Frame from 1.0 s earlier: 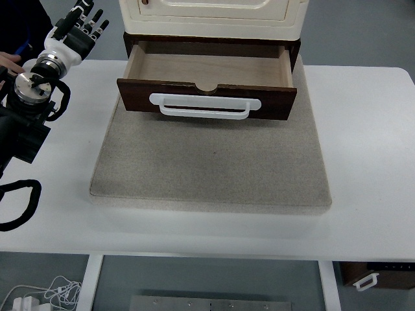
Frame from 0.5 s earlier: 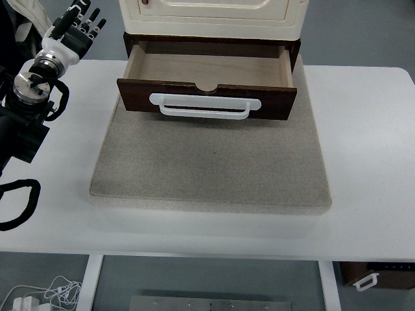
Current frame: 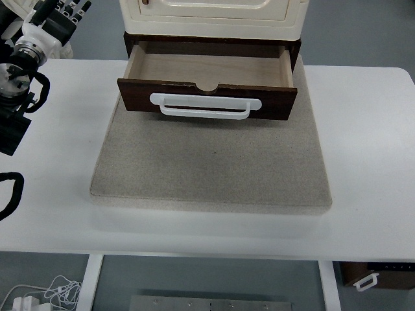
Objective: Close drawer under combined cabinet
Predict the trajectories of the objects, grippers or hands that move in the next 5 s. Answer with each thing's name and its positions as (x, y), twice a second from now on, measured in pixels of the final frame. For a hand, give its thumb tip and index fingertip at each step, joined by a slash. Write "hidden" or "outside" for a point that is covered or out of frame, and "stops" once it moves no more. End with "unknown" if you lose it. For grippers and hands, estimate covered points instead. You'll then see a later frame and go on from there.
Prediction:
black and white robot hand: outside outside outside outside outside (282, 134)/(334, 68) (244, 158)/(291, 104) (206, 182)/(247, 141) (197, 175)/(233, 137) (191, 162)/(225, 124) (193, 152)/(224, 113)

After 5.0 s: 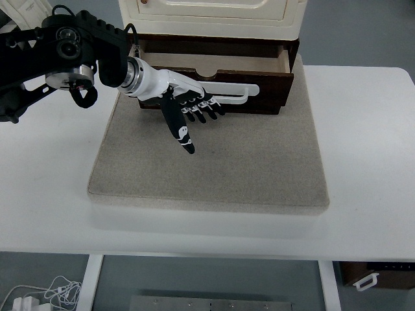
dark wooden drawer with white handle: (207, 74) (208, 70) (208, 67) (209, 64) stops
black and white robot hand: (193, 152)/(224, 114) (194, 144)/(222, 105) (200, 136)/(224, 97) (200, 125)/(221, 87) (200, 121)/(220, 82) (200, 116)/(220, 78) (232, 76)/(265, 29) outside outside outside outside

